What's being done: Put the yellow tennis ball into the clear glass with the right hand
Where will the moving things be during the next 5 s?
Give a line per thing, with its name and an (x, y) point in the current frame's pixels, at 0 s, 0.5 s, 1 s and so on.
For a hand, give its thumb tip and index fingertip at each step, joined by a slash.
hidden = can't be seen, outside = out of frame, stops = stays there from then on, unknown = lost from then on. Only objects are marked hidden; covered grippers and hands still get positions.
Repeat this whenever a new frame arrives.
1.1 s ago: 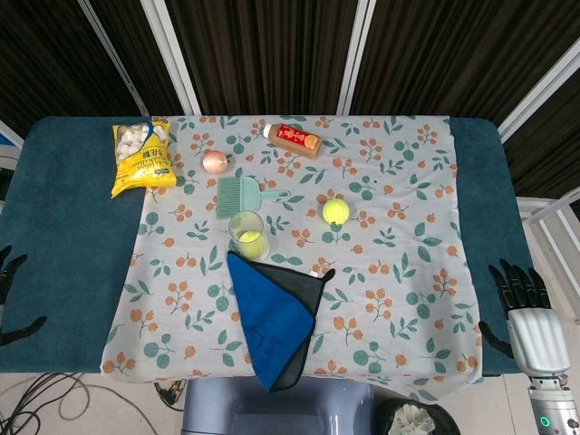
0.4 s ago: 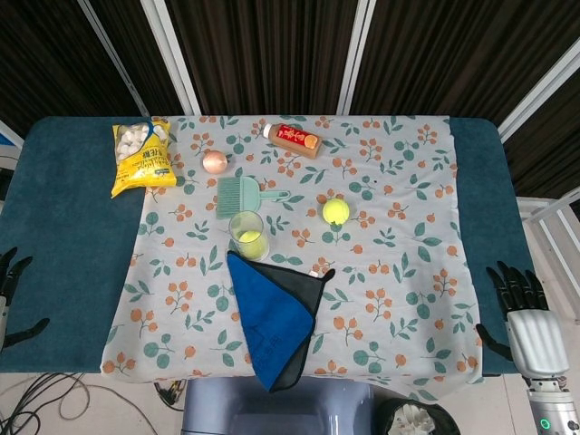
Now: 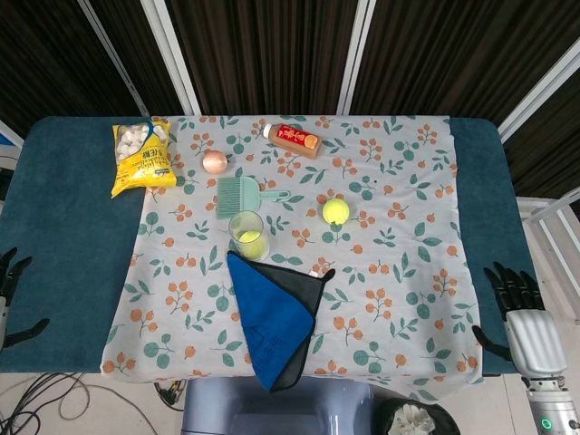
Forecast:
yellow tennis ball: (336, 212) (336, 212) (336, 212) (336, 212) (336, 212) (335, 209) (334, 201) (323, 190) (285, 208) (247, 221) (246, 226)
left robot hand: (49, 320)/(32, 258) (43, 318)/(24, 256) (36, 314)/(13, 253) (29, 312)/(4, 251) (25, 311)/(0, 250) stops
right robot hand: (473, 327)/(485, 269) (430, 292)/(426, 234) (353, 247)/(347, 195) (343, 235)/(340, 186) (336, 233)/(333, 187) (333, 224)/(331, 194) (331, 214)/(329, 187) (322, 208)/(314, 175) (286, 227)/(272, 191) (251, 237)/(236, 205) (251, 243)/(233, 205)

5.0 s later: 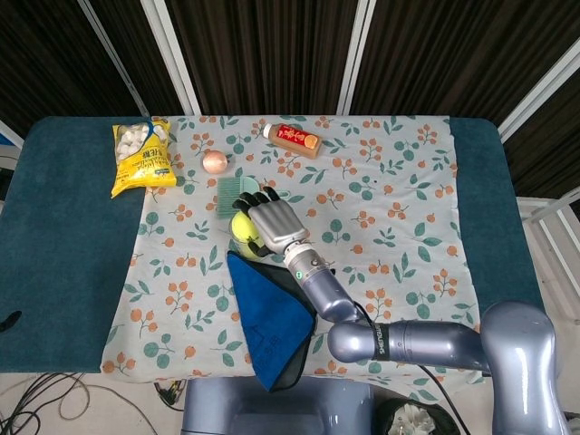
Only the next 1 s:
right robot hand: (251, 243)/(233, 205) (266, 237)/(248, 182) (345, 251)/(331, 192)

